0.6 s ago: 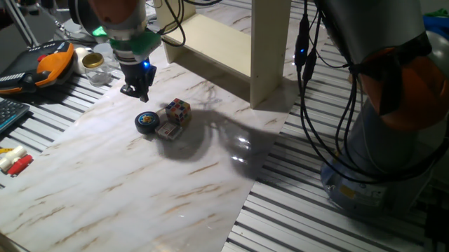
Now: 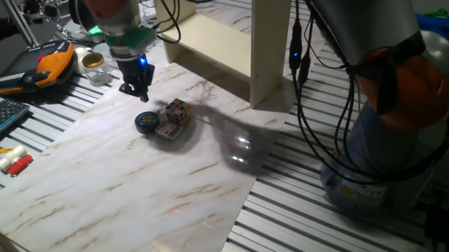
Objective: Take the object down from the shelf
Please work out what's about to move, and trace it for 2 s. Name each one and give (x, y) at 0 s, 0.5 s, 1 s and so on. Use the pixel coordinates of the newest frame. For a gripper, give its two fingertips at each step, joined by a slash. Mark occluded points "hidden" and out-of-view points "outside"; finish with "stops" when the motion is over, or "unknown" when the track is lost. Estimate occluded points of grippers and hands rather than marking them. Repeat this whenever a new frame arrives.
gripper: (143, 99)/(143, 99) (150, 88)/(150, 88) (153, 75)/(153, 75) (156, 70)/(156, 70) (158, 69)/(158, 69)

